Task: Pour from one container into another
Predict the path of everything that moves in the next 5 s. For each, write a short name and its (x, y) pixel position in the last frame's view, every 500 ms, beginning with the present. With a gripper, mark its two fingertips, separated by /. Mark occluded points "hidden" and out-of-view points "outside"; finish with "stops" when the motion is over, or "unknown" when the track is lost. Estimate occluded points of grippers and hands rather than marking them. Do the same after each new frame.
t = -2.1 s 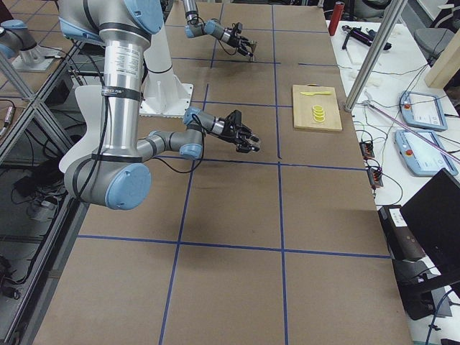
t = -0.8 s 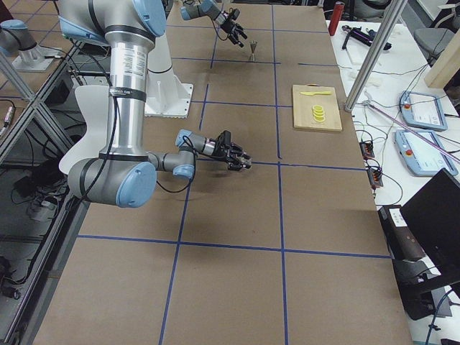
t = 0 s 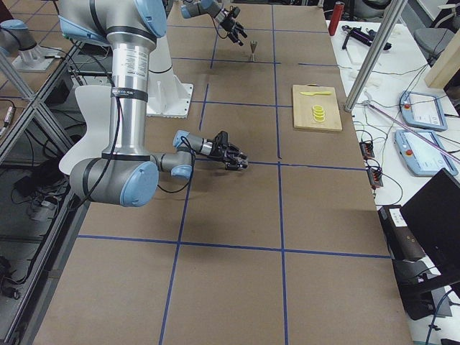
robot's left gripper: (246, 41)/(242, 49) (246, 41)/(242, 49) (246, 41)/(242, 49) (245, 42)/(241, 49) (240, 42)/(235, 48) (233, 39)/(228, 46) (227, 35)/(222, 42) (222, 32)/(217, 40) (223, 32)/(219, 43) (241, 28)/(236, 39) (272, 3)/(265, 12)
robot's right gripper: (247, 159)/(247, 167) (246, 157)/(246, 169) (243, 153)/(244, 167) (237, 152)/(239, 167) (225, 153)/(228, 168) (212, 154)/(215, 170) (207, 151)/(207, 167) (209, 156)/(209, 170) (221, 151)/(225, 160) (238, 143)/(245, 154) (251, 152)/(258, 170)

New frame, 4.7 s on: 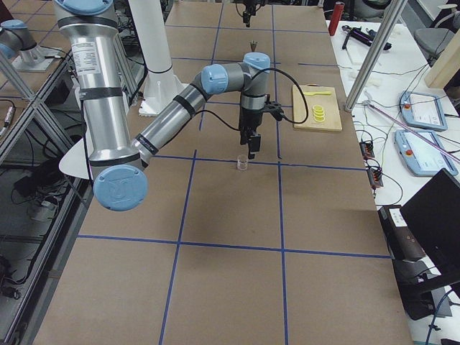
robot's left gripper: (254, 19)/(248, 29) outside/(272, 2) outside outside/(261, 2) outside/(259, 4) stops
robot's right gripper: (244, 146)/(251, 160) (255, 161)/(262, 182) (261, 189)/(267, 213) (262, 199)/(264, 223) (261, 205)/(263, 229) (261, 213)/(263, 238) (269, 208)/(269, 233) stops

